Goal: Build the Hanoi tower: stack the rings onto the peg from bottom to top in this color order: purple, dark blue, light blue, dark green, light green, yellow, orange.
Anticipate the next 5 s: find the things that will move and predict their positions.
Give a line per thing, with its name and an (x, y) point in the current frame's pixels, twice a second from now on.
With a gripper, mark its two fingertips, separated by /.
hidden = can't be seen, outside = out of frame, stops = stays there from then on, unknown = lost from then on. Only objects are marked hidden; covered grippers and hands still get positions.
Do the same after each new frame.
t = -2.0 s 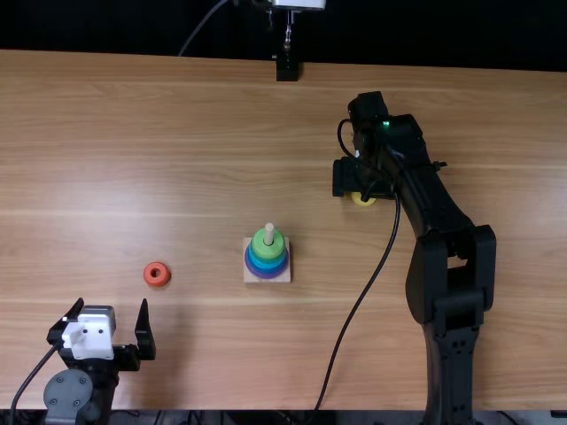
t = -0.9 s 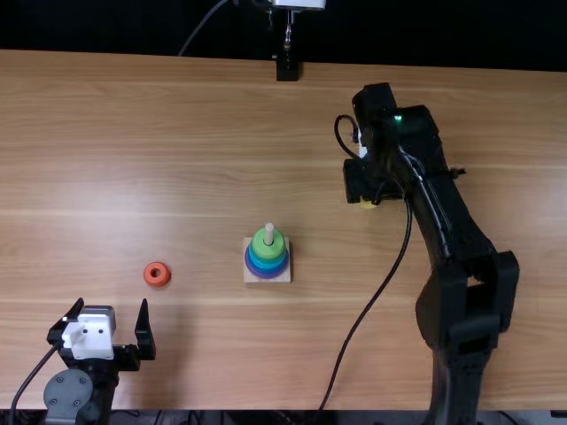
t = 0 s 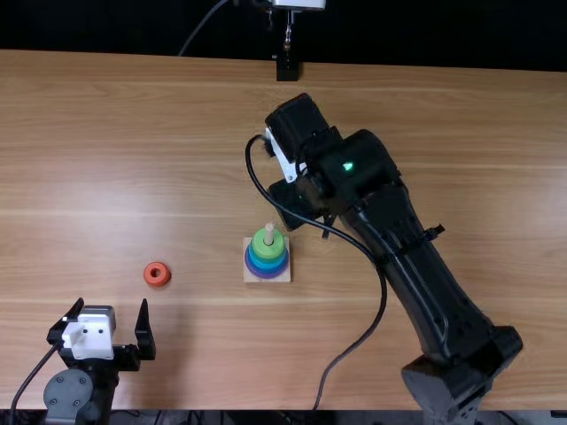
robot's right gripper: (281, 206)/(309, 191) (263, 216)/(291, 199) (261, 217)/(289, 200) (254, 223)/(281, 206) (256, 235)/(284, 219) (255, 234)/(282, 218) (248, 228)/(276, 212) (227, 214)/(271, 191) (301, 152)/(357, 139) (427, 178)/(495, 176) (441, 272)/(510, 274)

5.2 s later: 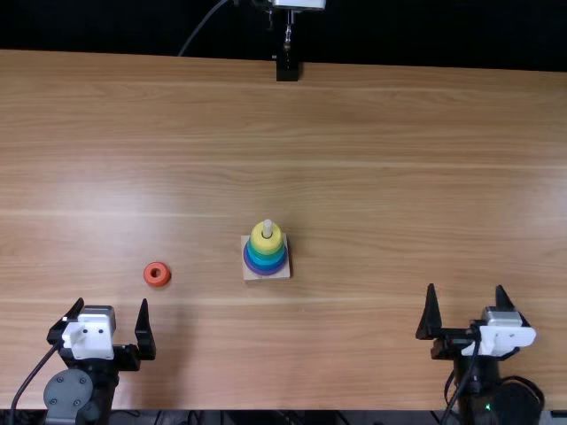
robot's left gripper: (87, 301)/(146, 301) (87, 301)/(146, 302) (87, 301)/(146, 302) (87, 301)/(146, 302) (87, 301)/(147, 302) (87, 288)/(147, 289) (74, 248)/(136, 246) (95, 269)/(151, 267) (123, 274)/(176, 278) (126, 277)/(178, 280) (129, 271)/(180, 275)
robot's right gripper: (431, 283)/(496, 284) (418, 292)/(479, 291) (415, 294)/(474, 293) stops

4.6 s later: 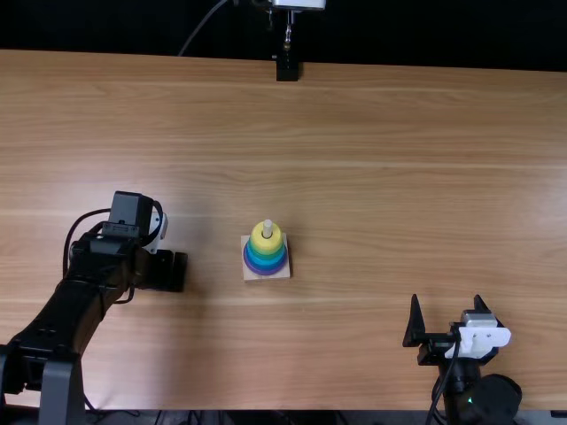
orange ring: hidden hidden (156, 275) (153, 278) hidden hidden hidden hidden (187, 233) (232, 220) (255, 221)
robot's left gripper: (127, 271)/(179, 275) (130, 271)/(180, 275) (147, 260)/(167, 262) (141, 271)/(169, 273) (135, 274)/(174, 277) (143, 274)/(167, 275) (142, 269)/(167, 271) (129, 256)/(158, 257) (176, 226)/(205, 229) (222, 210)/(251, 215) (248, 214)/(275, 219)

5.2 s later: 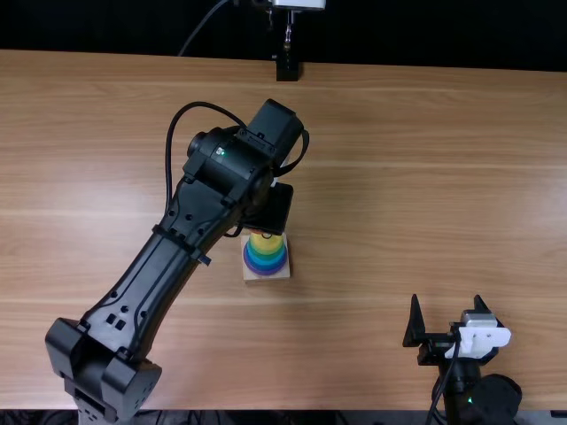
orange ring: (260, 221) (269, 223) (268, 223) (266, 222) (265, 222) (267, 230) stops
robot's left gripper: (248, 214)/(276, 220) (258, 216)/(286, 221) (258, 216)/(285, 221) (257, 215)/(285, 221) (252, 214)/(281, 219) (239, 220)/(287, 228) (212, 153)/(268, 153) (113, 148)/(173, 137) (79, 189)/(146, 192) (81, 267)/(144, 271) (86, 281)/(147, 284)

